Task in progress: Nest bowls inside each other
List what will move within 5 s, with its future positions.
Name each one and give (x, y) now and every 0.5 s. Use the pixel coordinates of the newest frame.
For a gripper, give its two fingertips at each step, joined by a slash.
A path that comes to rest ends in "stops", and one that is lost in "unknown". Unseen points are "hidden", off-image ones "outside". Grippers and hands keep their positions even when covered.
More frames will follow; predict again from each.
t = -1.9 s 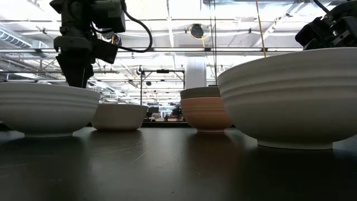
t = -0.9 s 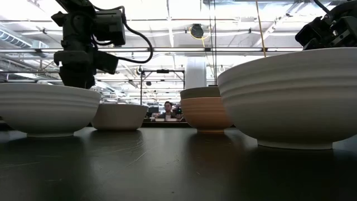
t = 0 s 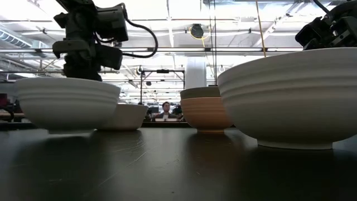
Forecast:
white ribbed bowl: (68, 104) (100, 46) (130, 31) (161, 16) (191, 8) (204, 35) (203, 52) (204, 69) (199, 78) (191, 84) (190, 86)
pink ribbed bowl: (210, 114) (210, 114) (210, 114) (210, 114) (210, 114) (210, 114) (210, 114) (210, 114) (205, 114) (194, 113) (193, 113)
olive grey bowl: (210, 104) (210, 104) (210, 104) (210, 104) (210, 104) (210, 104) (210, 104) (210, 104) (204, 105) (193, 104) (192, 103)
left gripper: (88, 104)/(91, 107) (117, 46)/(119, 50) (137, 34)/(137, 38) (157, 21)/(156, 26) (179, 14)/(176, 19) (193, 42)/(191, 46) (196, 60)/(194, 64) (197, 76)/(196, 78) (192, 82)/(192, 84) (184, 85)/(185, 87) (184, 87)/(186, 89)

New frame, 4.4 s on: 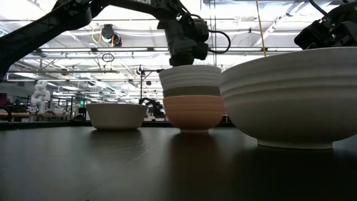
white ribbed bowl: (191, 84) (190, 86) (190, 87) (191, 89) (194, 88) (195, 87) (195, 86) (195, 86) (196, 89) (198, 93) (199, 97)
left gripper: (184, 84)/(185, 87) (184, 86)/(185, 89) (185, 89)/(186, 91) (187, 90)/(188, 93) (190, 90)/(191, 93) (192, 90)/(193, 93) (193, 90)/(194, 93) (193, 88)/(194, 91) (193, 86)/(195, 89) stops

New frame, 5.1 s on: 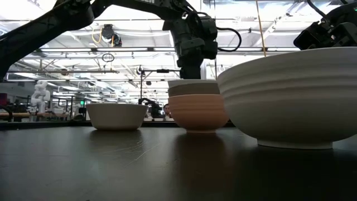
white ribbed bowl: (200, 98) (195, 91) (194, 84) (198, 82) (198, 83) (198, 81) (199, 82) (201, 85) (202, 88) (205, 92) (206, 93)
left gripper: (192, 84)/(194, 88) (189, 84)/(190, 88) (189, 82)/(190, 85) (192, 80)/(193, 84) (193, 84)/(195, 88) (194, 89)/(195, 93) (195, 88)/(196, 92) (196, 84)/(196, 88) (197, 79)/(196, 84) (199, 79)/(195, 84) (184, 44)/(168, 44)

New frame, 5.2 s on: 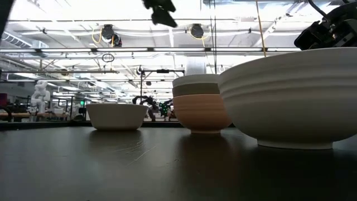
left gripper: (176, 26)/(155, 24) (134, 34)/(108, 37) (116, 41)/(89, 51) (110, 33)/(86, 49) (95, 31)/(73, 49) (86, 45)/(67, 62) (81, 57)/(64, 73) (83, 64)/(65, 78) stops
right gripper: (290, 82)/(296, 86) (290, 82)/(296, 86) (290, 82)/(296, 87) (290, 83)/(296, 88) (290, 83)/(295, 87) (289, 82)/(295, 86) (287, 79)/(293, 83) (281, 69)/(286, 74) (272, 48)/(277, 55) (284, 35)/(284, 52) (306, 12)/(288, 44)

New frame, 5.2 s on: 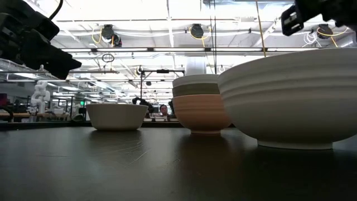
white ribbed bowl: (299, 98) (299, 98) (299, 98) (299, 98) (299, 98) (299, 98) (299, 98) (299, 98) (299, 98) (310, 86) (323, 52)
right gripper: (306, 0)/(285, 32) (298, 0)/(283, 31) (307, 23)/(293, 52) (313, 44)/(300, 69) (316, 63)/(301, 82) (319, 82)/(303, 94) (319, 90)/(302, 100) (315, 93)/(301, 101) (309, 95)/(302, 100) (311, 89)/(306, 94) (312, 71)/(307, 79)

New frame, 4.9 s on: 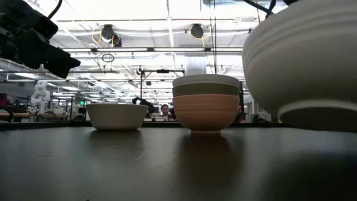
white ribbed bowl: (330, 63) (294, 7) (297, 15) (301, 22) (304, 30) (291, 30) (278, 30) (265, 30) (250, 33) (235, 36) (226, 38)
right gripper: (318, 75)/(313, 82) (286, 51)/(282, 65) (290, 50)/(286, 63) (294, 49)/(290, 60) (297, 48)/(293, 58) (288, 48)/(286, 57) (279, 48)/(278, 56) (269, 48)/(269, 56) (256, 48)/(256, 56) (243, 49)/(243, 55) (235, 49)/(235, 55)

